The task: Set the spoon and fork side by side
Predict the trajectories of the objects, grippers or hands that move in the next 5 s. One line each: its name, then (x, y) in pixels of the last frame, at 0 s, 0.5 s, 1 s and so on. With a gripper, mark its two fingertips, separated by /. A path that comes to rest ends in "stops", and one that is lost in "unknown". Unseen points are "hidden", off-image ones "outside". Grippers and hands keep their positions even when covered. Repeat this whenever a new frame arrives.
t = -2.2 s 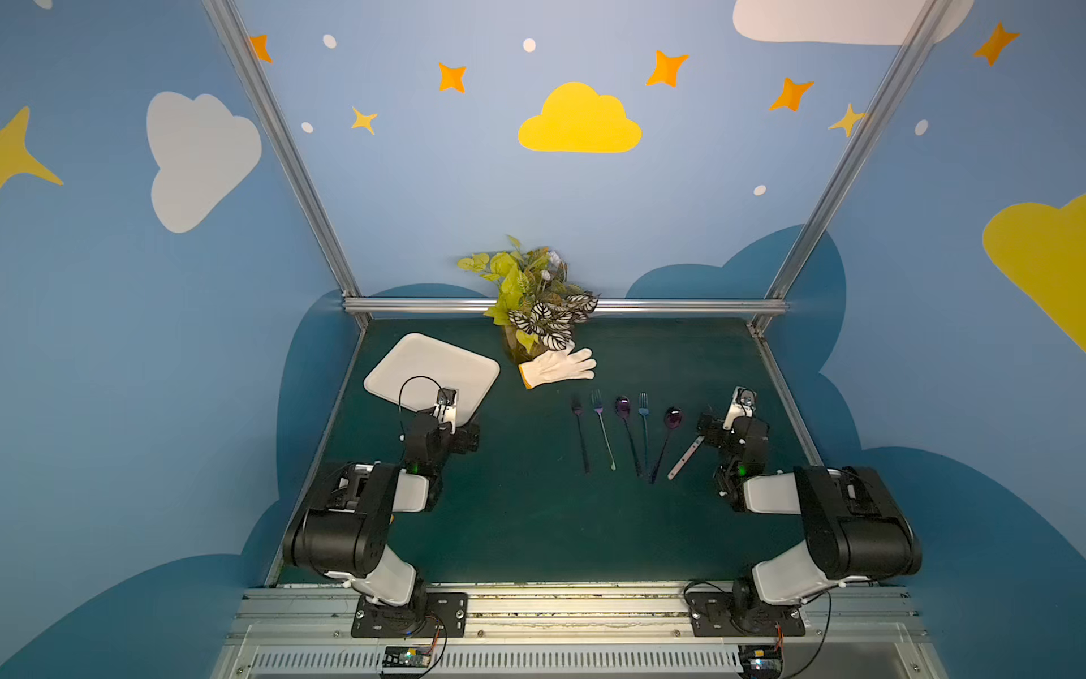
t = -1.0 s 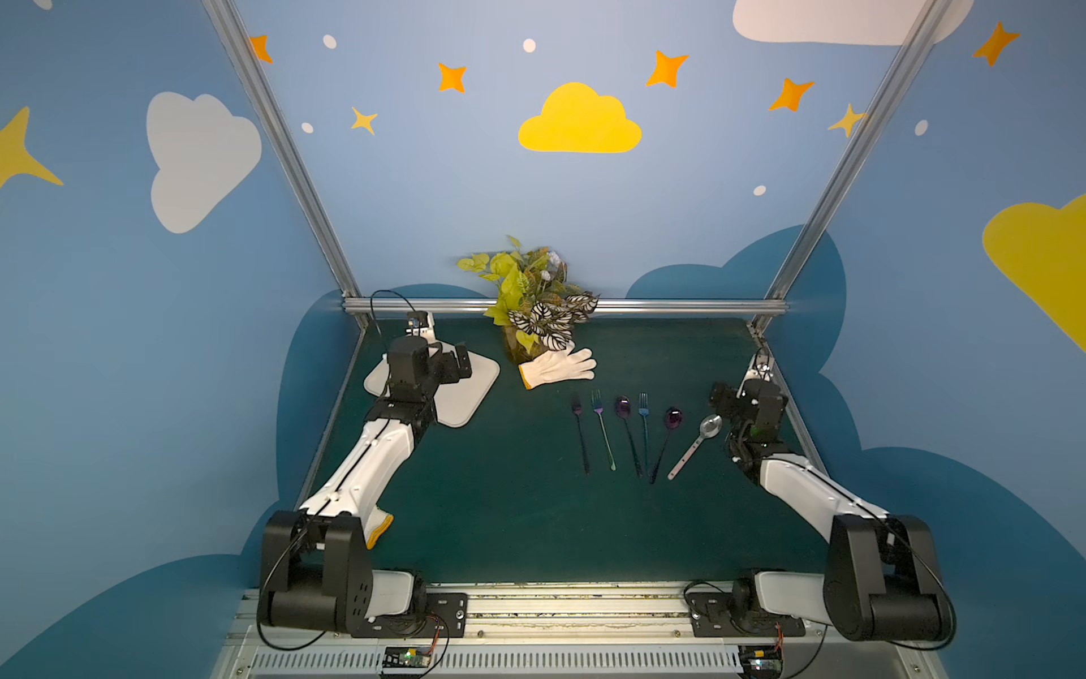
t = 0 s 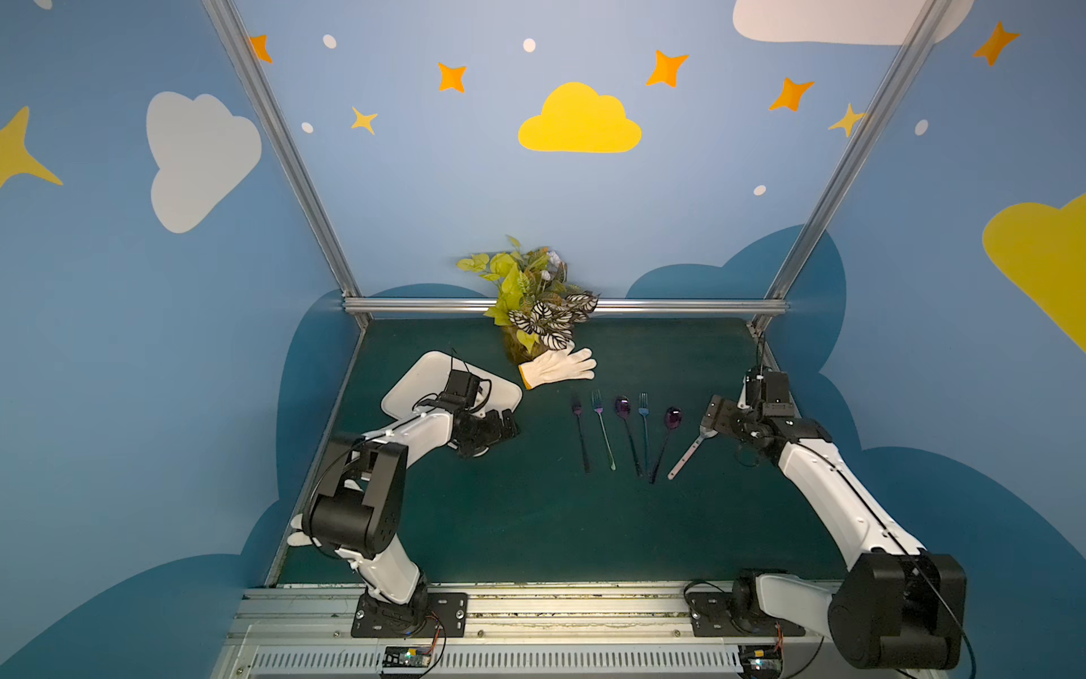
white rectangular tray: (451, 397) (480, 453) (480, 453) (480, 453) (484, 455) (503, 472) (513, 495) (525, 504) stops
robot's left gripper: (487, 446)/(520, 432) (507, 501)/(546, 493) (450, 446)/(495, 439) (442, 474)/(487, 469) (443, 476)/(488, 474) (450, 472)/(494, 470) (454, 468)/(498, 465) (459, 469)/(502, 466) (462, 470)/(504, 467) (446, 467)/(488, 457) (448, 480)/(491, 470)
robot's right gripper: (709, 409)/(749, 423) (692, 426)/(724, 440) (584, 461)/(607, 470) (526, 477)/(538, 486) (536, 479)/(536, 479) (562, 481)/(563, 481) (582, 491)/(583, 491) (595, 499)/(596, 499) (601, 491)/(618, 490) (599, 446)/(615, 444) (574, 425)/(585, 422)

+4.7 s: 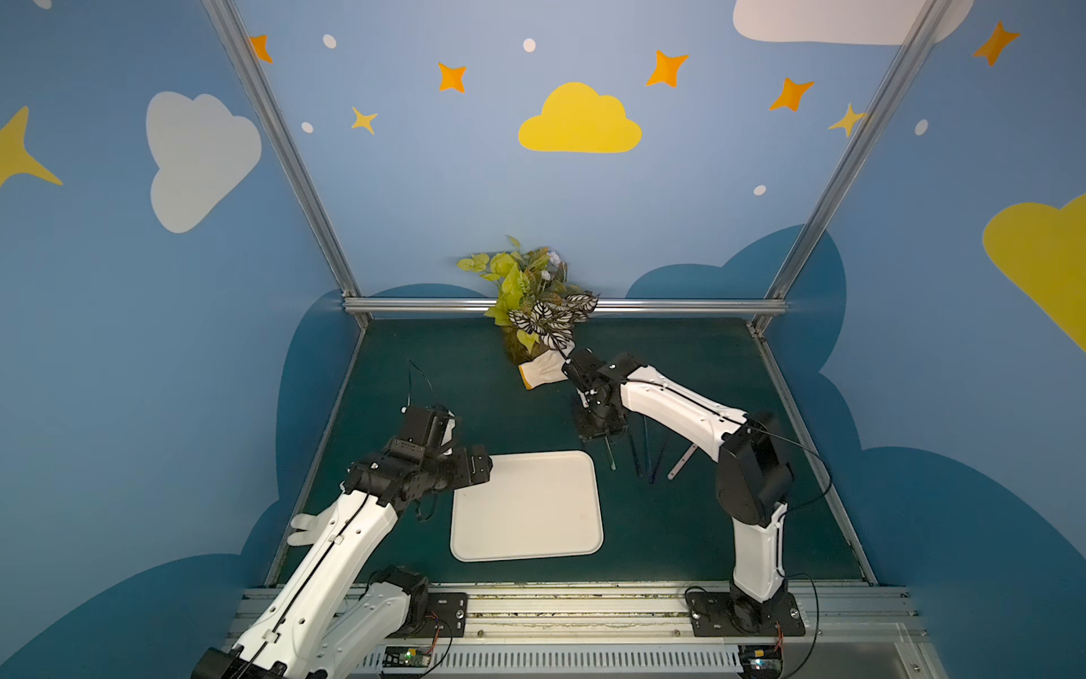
dark purple fork: (580, 431) (580, 431) (583, 431) (594, 429) (607, 426) (535, 468) (494, 493) (480, 503) stops
robot's left gripper: (448, 473)/(490, 463) (447, 480)/(490, 471) (446, 480)/(489, 472) (444, 478)/(488, 470) (426, 468)/(472, 461) (407, 463)/(456, 456) (395, 474)/(446, 463) (333, 465)/(392, 442) (315, 468)/(375, 439) stops
robot's right gripper: (585, 435)/(599, 432) (576, 426)/(586, 424) (580, 432)/(586, 431) (588, 428)/(589, 428) (607, 413)/(608, 413) (533, 465)/(534, 465) (485, 499)/(485, 499) (478, 501)/(479, 501) (474, 503)/(474, 503) stops

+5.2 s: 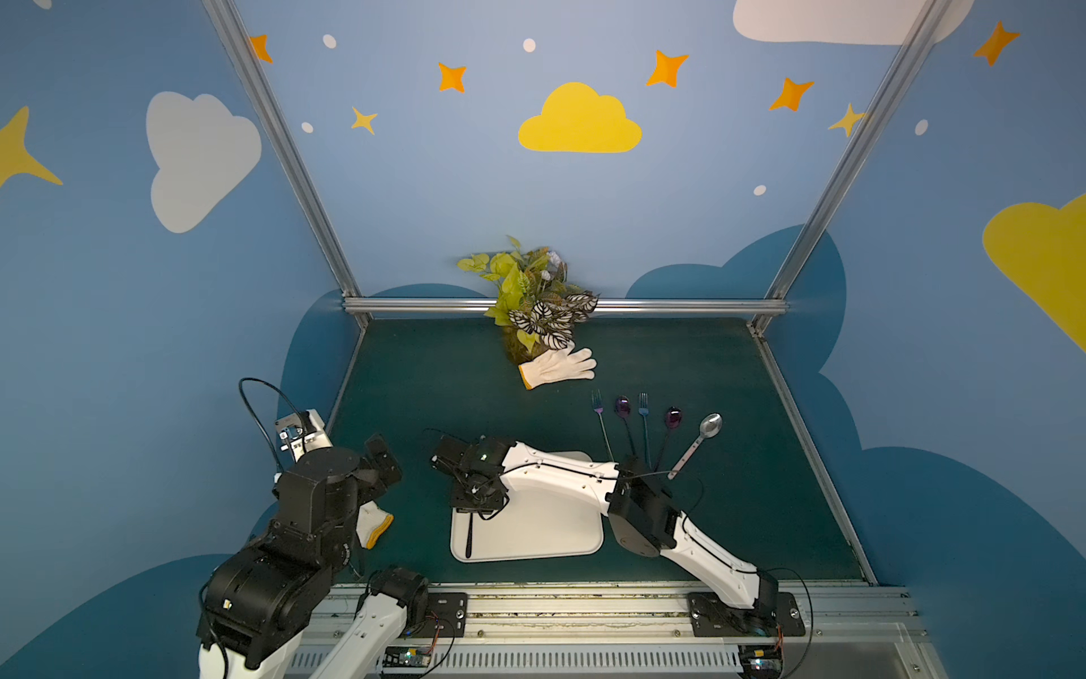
purple spoon: (628, 429) (628, 429) (628, 429) (628, 429) (630, 429) (628, 428) (605, 437) (511, 496) (492, 502) stops
robot's left gripper: (320, 463)/(380, 436) (363, 444)/(421, 430) (455, 447)/(499, 451) (464, 437)/(507, 445) (462, 434)/(506, 441) (460, 433)/(504, 440) (435, 431)/(484, 438) (401, 425)/(456, 430) (395, 429)/(451, 434) stops
robot's right gripper: (465, 505)/(475, 506) (514, 469)/(533, 470) (626, 432)/(641, 432) (625, 431)/(636, 431) (626, 431)/(633, 431) (630, 429)/(631, 429) (607, 421)/(608, 421) (508, 490)/(509, 490) (488, 499)/(489, 499) stops

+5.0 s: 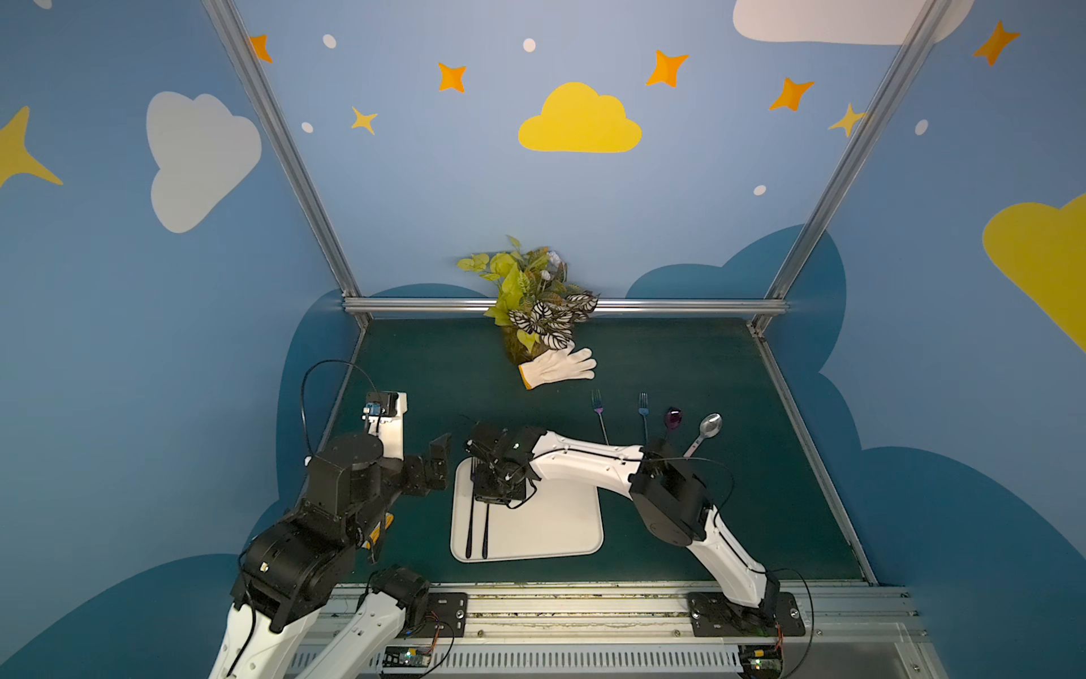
iridescent fork: (604, 431) (604, 431) (604, 431) (604, 431) (604, 431) (604, 431) (604, 431) (605, 431) (606, 435) (575, 458) (519, 496)
robot's left gripper: (394, 431)/(449, 436) (395, 432)/(450, 437) (395, 432)/(450, 437) (398, 431)/(453, 436) (429, 432)/(478, 439) (449, 435)/(495, 440) (459, 434)/(503, 442) (465, 433)/(508, 441) (463, 432)/(505, 442) (449, 430)/(494, 443) (439, 432)/(486, 446)
robot's right gripper: (486, 500)/(487, 500) (487, 500)/(488, 500) (486, 500)/(491, 501) (489, 492)/(500, 493) (577, 429)/(591, 430) (596, 429)/(607, 428) (603, 431)/(612, 430) (604, 430)/(605, 430) (611, 430)/(612, 430) (572, 457)/(572, 457) (515, 499)/(516, 499)

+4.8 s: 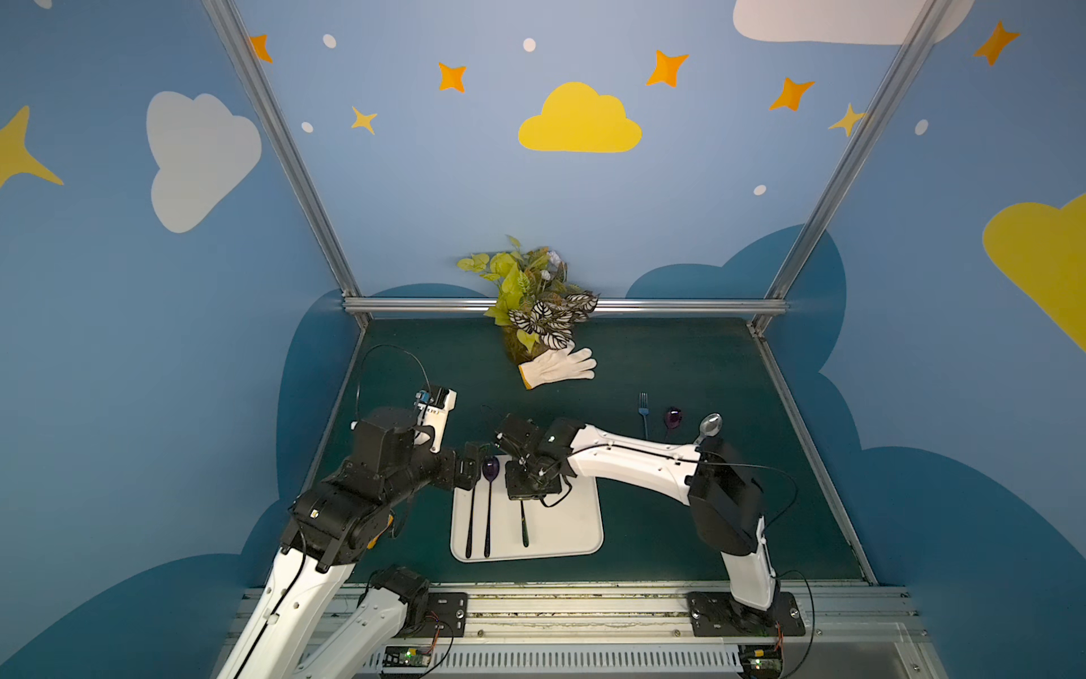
purple spoon: (665, 440) (665, 440) (665, 440) (665, 440) (665, 440) (665, 440) (665, 440) (666, 439) (670, 434) (641, 445) (572, 482)
robot's right gripper: (520, 491)/(521, 491) (514, 504)/(515, 504) (515, 505)/(516, 505) (513, 504)/(517, 504) (526, 485)/(536, 486) (662, 438)/(673, 443) (665, 438)/(672, 441) (664, 442)/(669, 444) (668, 439)/(669, 439) (653, 430)/(653, 430) (565, 485)/(566, 485)

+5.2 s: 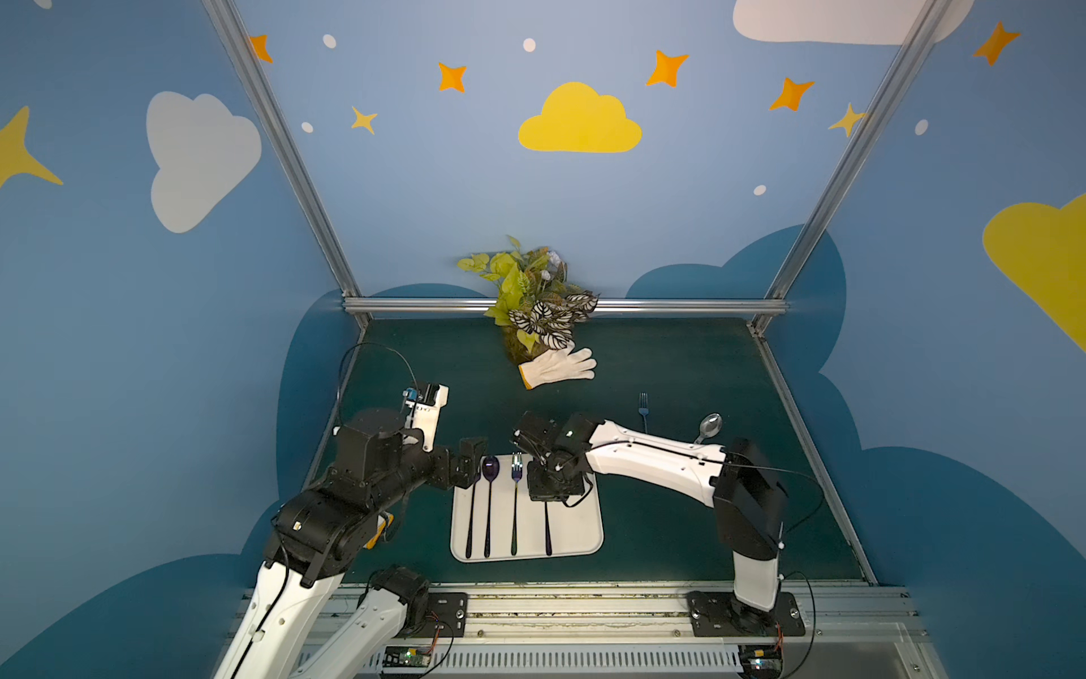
robot's left gripper: (439, 427)/(486, 440) (436, 433)/(483, 447) (437, 434)/(484, 447) (438, 433)/(485, 446) (438, 433)/(485, 446) (440, 433)/(486, 446) (441, 432)/(487, 445) (449, 432)/(494, 443) (466, 434)/(509, 442) stops
robot's right gripper: (544, 494)/(545, 494) (533, 502)/(533, 502) (528, 504)/(528, 504) (530, 501)/(530, 501) (532, 498)/(533, 498) (528, 500)/(533, 501) (551, 472)/(564, 472) (650, 433)/(662, 435) (642, 425)/(652, 426) (646, 427)/(646, 427) (641, 413)/(641, 413)

